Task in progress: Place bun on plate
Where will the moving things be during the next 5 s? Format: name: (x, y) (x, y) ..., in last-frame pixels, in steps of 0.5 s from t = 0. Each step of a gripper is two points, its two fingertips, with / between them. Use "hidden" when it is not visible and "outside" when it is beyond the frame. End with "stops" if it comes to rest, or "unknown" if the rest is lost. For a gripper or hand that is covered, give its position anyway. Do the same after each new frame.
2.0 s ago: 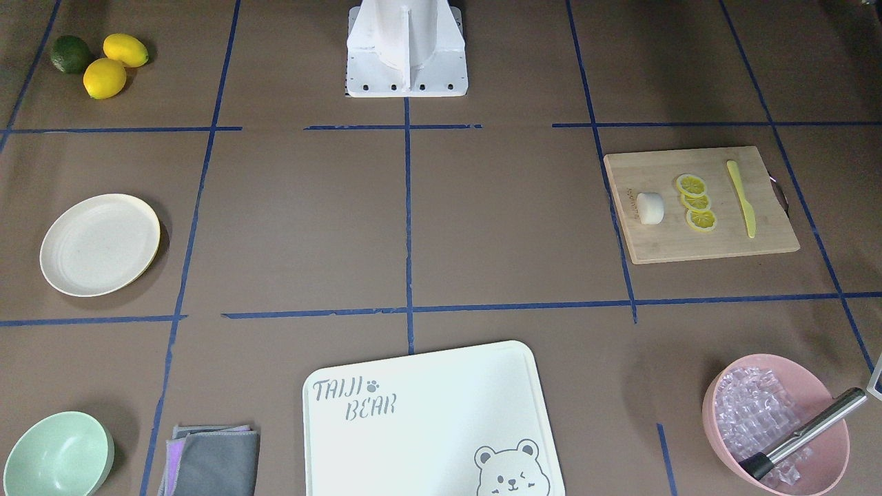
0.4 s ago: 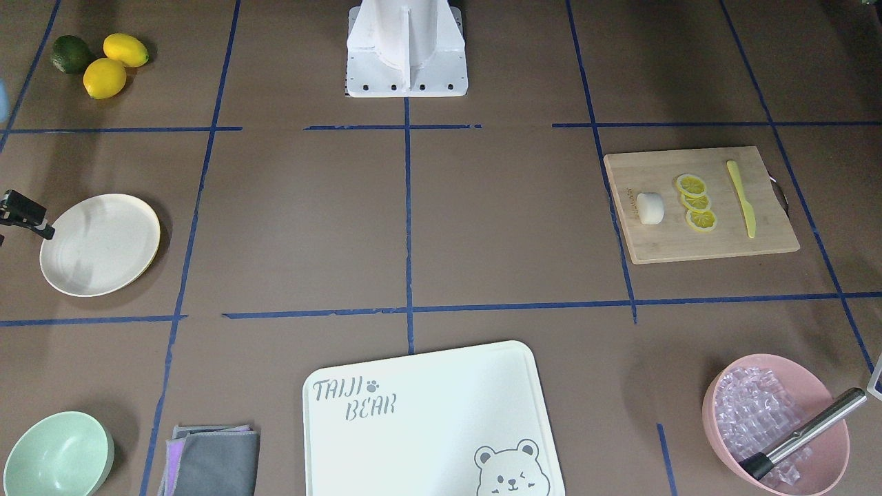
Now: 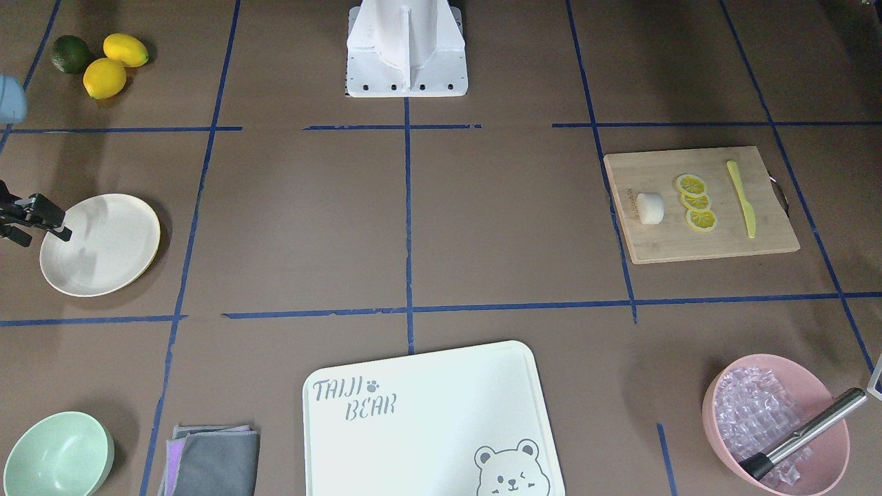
round white plate: (99, 244) (104, 244) (137, 248) (251, 238) (365, 228) (407, 221) (413, 219) stops
robot's right gripper: (69, 237)/(27, 243) (54, 243)/(50, 243) (82, 252)/(79, 253) (210, 252)/(208, 253) (325, 237)/(323, 237) (363, 221)/(360, 222) (362, 219)/(339, 224) (251, 253)/(196, 261) (34, 274)/outside outside outside

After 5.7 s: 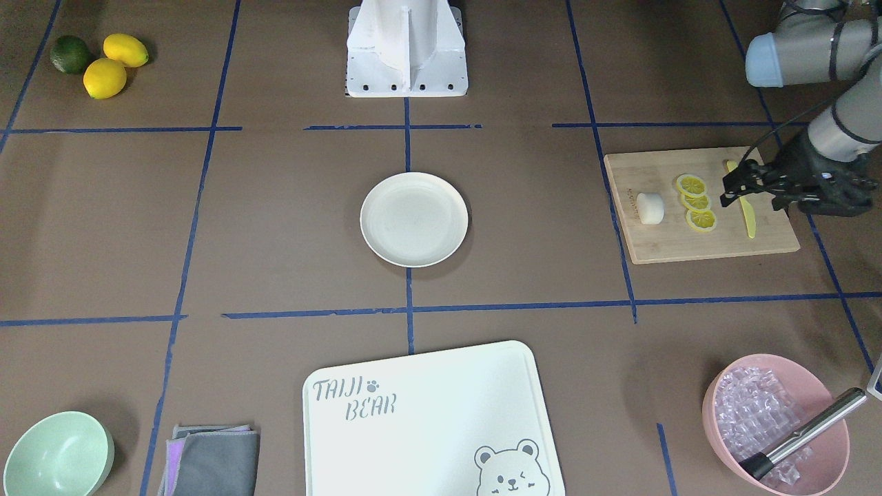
small white bun: (650, 208) (650, 208) (650, 208) (637, 208) (557, 207) (477, 205) (453, 208) (434, 210) (416, 212) stops
robot's left gripper: (777, 207)/(729, 203) (698, 204)/(654, 202) (673, 203)/(632, 201) (652, 205)/(638, 204) (601, 205)/(591, 205) (485, 196)/(474, 197) (428, 205)/(416, 207) (427, 205)/(403, 208) (475, 196)/(427, 198) (655, 214)/(600, 206) outside/(843, 194)

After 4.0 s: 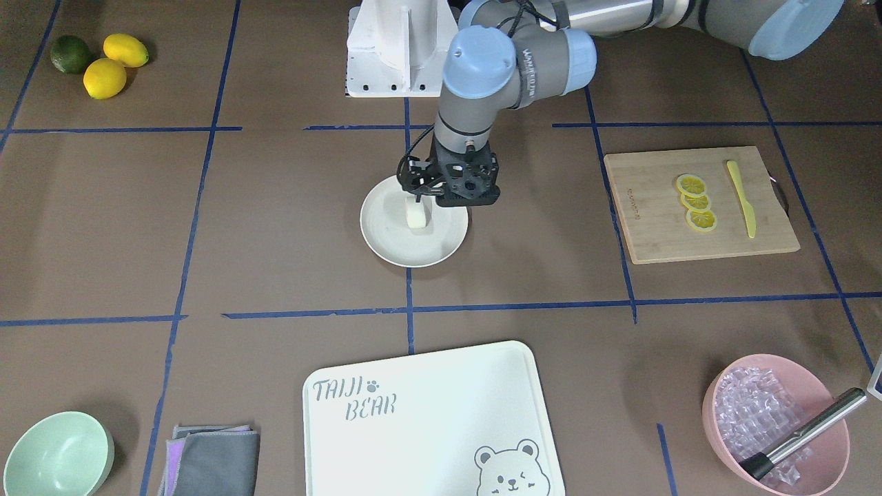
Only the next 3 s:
robot's left gripper: (465, 196)/(417, 199) (636, 212)/(582, 205) outside/(829, 198) outside outside stops

